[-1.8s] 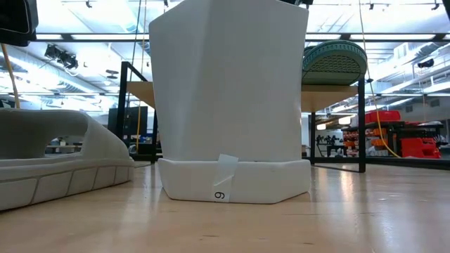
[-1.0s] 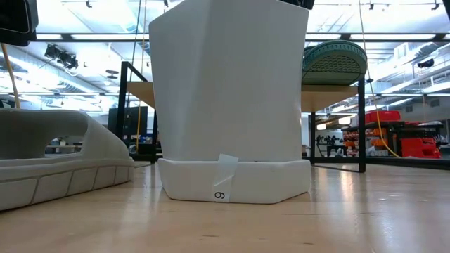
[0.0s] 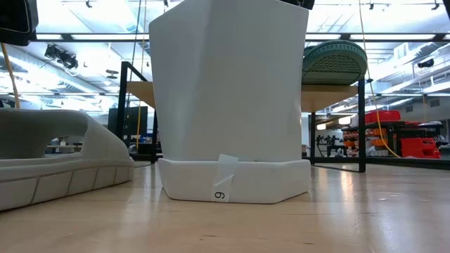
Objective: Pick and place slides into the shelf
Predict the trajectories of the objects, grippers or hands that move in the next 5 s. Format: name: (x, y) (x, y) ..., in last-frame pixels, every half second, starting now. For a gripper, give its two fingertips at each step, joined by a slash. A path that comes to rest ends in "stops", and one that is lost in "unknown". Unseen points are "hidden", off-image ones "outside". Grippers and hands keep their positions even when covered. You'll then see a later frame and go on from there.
robot's right gripper: (256, 15)/(256, 17) (256, 15)/(256, 17) (256, 15)/(256, 17) (257, 15)/(257, 17) (265, 20)/(264, 21) (264, 23)/(264, 25) (260, 37)/(260, 38) (259, 39)/(259, 41) (258, 42)/(258, 44) (259, 42)/(257, 51) (253, 34)/(251, 46)

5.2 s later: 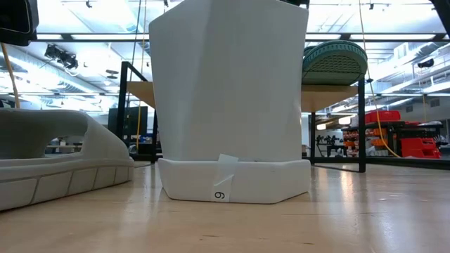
robot's left gripper: outside outside outside outside outside outside outside outside (59, 44)/(55, 35) (99, 76)/(93, 63) (96, 128)/(77, 111)
robot's right gripper: (258, 39)/(255, 49) (259, 43)/(258, 52) (233, 14)/(232, 23) (215, 16)/(214, 26) (213, 25)/(211, 36) (234, 33)/(232, 45) (237, 24)/(234, 35) (259, 3)/(257, 13) outside outside outside

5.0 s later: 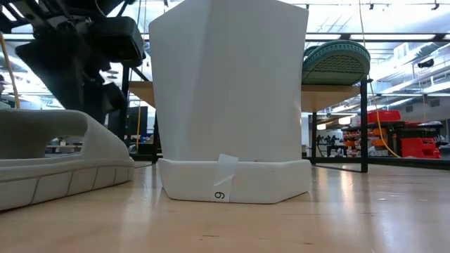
white slide sandal: (53, 157) (50, 159) (49, 160) (48, 151) (45, 95) (41, 13) hidden hidden (154, 7) (172, 7) hidden
robot's left gripper: (96, 128)/(77, 111) (79, 145)/(58, 126) (73, 142)/(54, 121) (69, 133)/(68, 132) (71, 61)/(71, 60) outside outside outside outside outside (188, 15)/(188, 14)

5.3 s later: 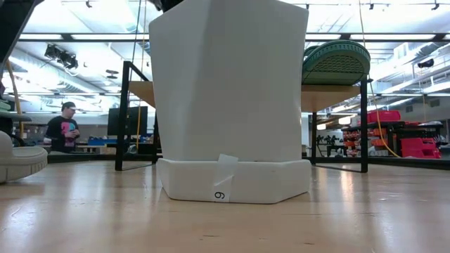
robot's left gripper: (192, 14)/(192, 13) (190, 13)/(189, 13) (186, 11)/(186, 11) (188, 10)/(188, 10) outside outside (185, 3)/(185, 3) (185, 49)/(185, 49) (196, 46)/(196, 46) (186, 34)/(186, 34) (189, 24)/(189, 23)
robot's right gripper: outside outside (326, 16)/(326, 17) (323, 14)/(323, 14) (326, 10)/(326, 10) (326, 10)/(326, 10) (321, 8)/(321, 8) stops

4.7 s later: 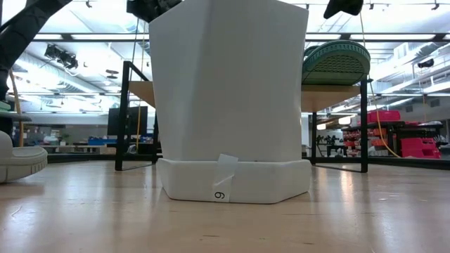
robot's left gripper: (187, 27)/(187, 27) (191, 23)/(191, 23) (190, 37)/(190, 36) (187, 17)/(187, 17) (190, 15)/(189, 15) (190, 22)/(190, 22) (193, 34)/(193, 33) (193, 36)/(193, 36) (197, 54)/(197, 54) (203, 68)/(203, 68) (205, 68)/(205, 68)

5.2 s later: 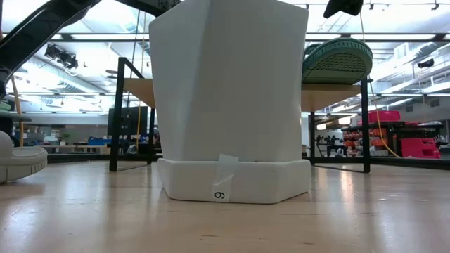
robot's left gripper: (206, 68)/(206, 68) (203, 66)/(203, 66) (207, 66)/(207, 66) (208, 77)/(208, 77) (211, 79)/(210, 77) (212, 81)/(210, 76) (213, 85)/(211, 74) (201, 84)/(200, 76) (189, 89)/(189, 84) (188, 90)/(189, 86) (189, 83)/(191, 78)

